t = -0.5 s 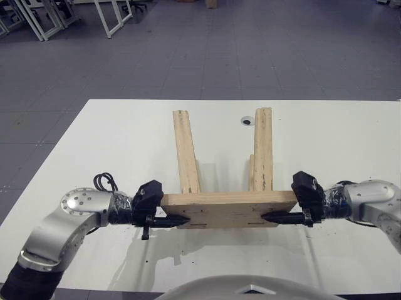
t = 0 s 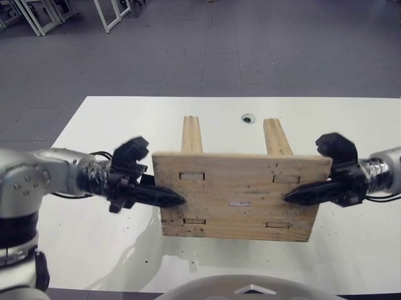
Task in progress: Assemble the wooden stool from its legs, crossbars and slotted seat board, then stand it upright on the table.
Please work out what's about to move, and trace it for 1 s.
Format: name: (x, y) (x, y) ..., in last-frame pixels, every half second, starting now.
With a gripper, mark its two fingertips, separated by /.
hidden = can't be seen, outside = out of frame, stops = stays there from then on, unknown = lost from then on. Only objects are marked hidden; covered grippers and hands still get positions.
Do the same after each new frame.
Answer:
wooden stool: (237, 181) (232, 160) (231, 157)
left gripper: (186, 201)/(185, 189) (202, 122)/(199, 132) (173, 110)/(180, 128)
right gripper: (283, 199)/(282, 187) (268, 123)/(269, 133) (294, 117)/(285, 138)

